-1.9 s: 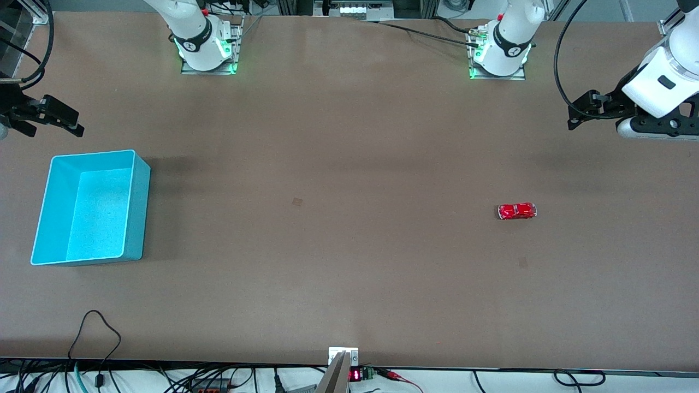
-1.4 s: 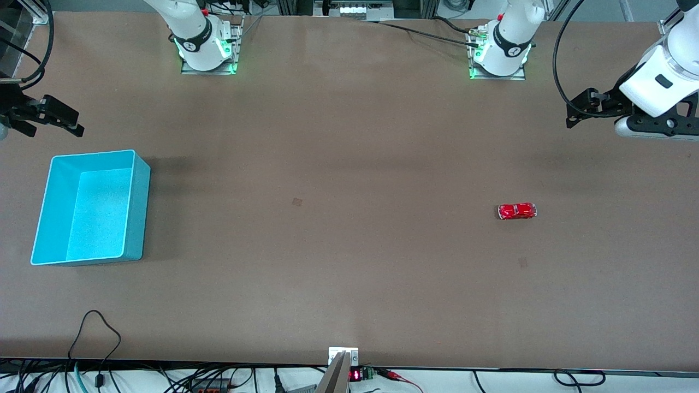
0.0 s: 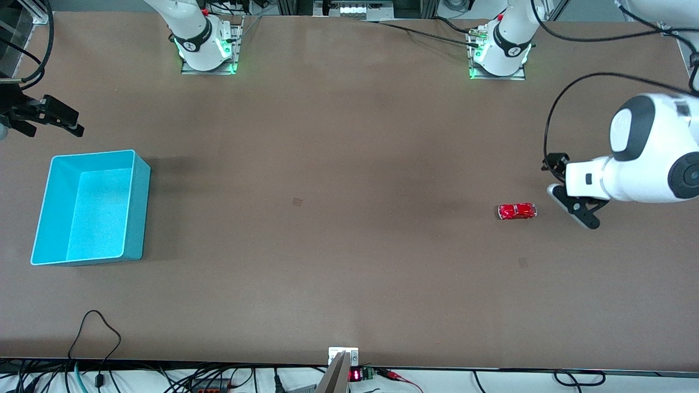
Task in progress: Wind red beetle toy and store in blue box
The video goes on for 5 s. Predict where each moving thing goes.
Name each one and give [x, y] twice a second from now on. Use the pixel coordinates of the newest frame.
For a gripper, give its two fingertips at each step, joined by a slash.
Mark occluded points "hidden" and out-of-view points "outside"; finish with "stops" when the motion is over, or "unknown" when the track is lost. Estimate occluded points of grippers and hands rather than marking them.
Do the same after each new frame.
red beetle toy car: [517, 212] [517, 212] [517, 212] [518, 213] [516, 214] [516, 213] [532, 214] [548, 214] [561, 215] stops
robot's left gripper: [545, 167]/[569, 190] [531, 193]/[548, 219] [516, 198]/[527, 225] [517, 205]/[521, 221] [515, 207]/[518, 219] [516, 207]/[517, 219] [526, 207]/[527, 220] [556, 208]/[558, 221] [562, 209]/[564, 221] [565, 209]/[567, 221] [562, 202]/[565, 223]

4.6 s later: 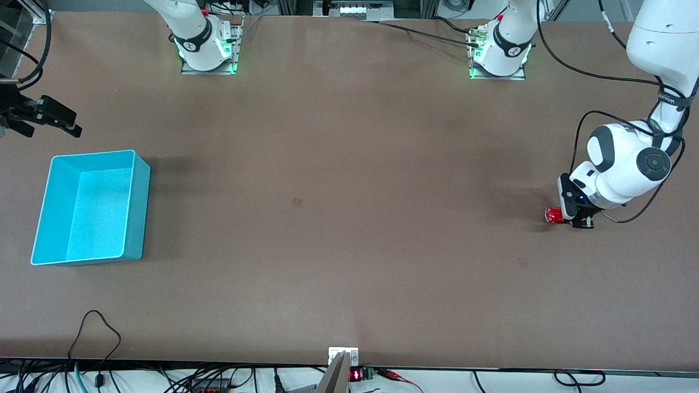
red beetle toy car: [565, 215] [557, 215] [466, 211] [355, 204] [268, 197] [181, 191] [170, 190] stops
robot's left gripper: [565, 209]/[567, 221] [563, 198]/[567, 223] [576, 193]/[580, 221] [588, 173]/[596, 202] [606, 150]/[620, 179] [609, 132]/[634, 156] [596, 126]/[634, 143] [602, 157]/[648, 173] [592, 169]/[639, 176] [586, 157]/[633, 163] [580, 153]/[626, 154]
robot's right gripper: [37, 135]/[80, 135] [37, 135]/[80, 135] [36, 135]/[80, 135] [37, 135]/[80, 136] [37, 136]/[80, 136] [37, 136]/[80, 137] [39, 138]/[81, 138] [44, 139]/[86, 139] [71, 152]/[111, 150] [98, 167]/[136, 162] [108, 186]/[143, 172]

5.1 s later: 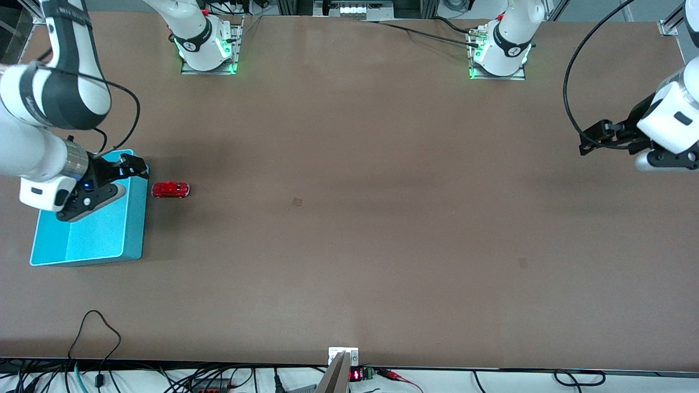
red beetle toy car: [170, 190] [170, 190] [170, 190] [170, 190] [170, 191] [170, 195] [168, 210] [142, 223] [98, 222] [94, 215] [97, 216]
robot's left gripper: [583, 150]/[627, 150] [585, 134]/[629, 136] [581, 130]/[625, 132] [579, 129]/[623, 132] stops
robot's right gripper: [114, 194]/[146, 177] [140, 206]/[154, 178] [164, 206]/[168, 178] [175, 202]/[177, 175] [177, 206]/[178, 180] [178, 201]/[179, 187] [178, 218]/[179, 203] [131, 238]/[144, 223] [96, 235]/[115, 228] [85, 227]/[102, 224] [92, 227]/[107, 225]

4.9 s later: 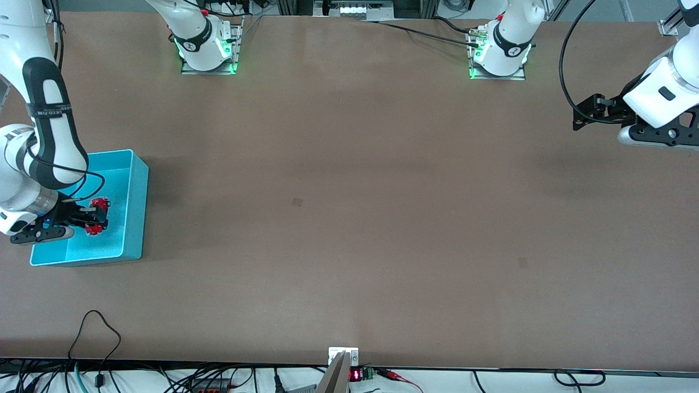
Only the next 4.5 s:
robot's right gripper: [91, 227]/[107, 224] [98, 226]/[113, 224] [101, 229]/[116, 227] [85, 232]/[114, 229] [62, 229]/[94, 223] [56, 213]/[91, 209] [54, 180]/[92, 180] [33, 154]/[74, 155] [31, 150]/[73, 152] [35, 132]/[77, 134]

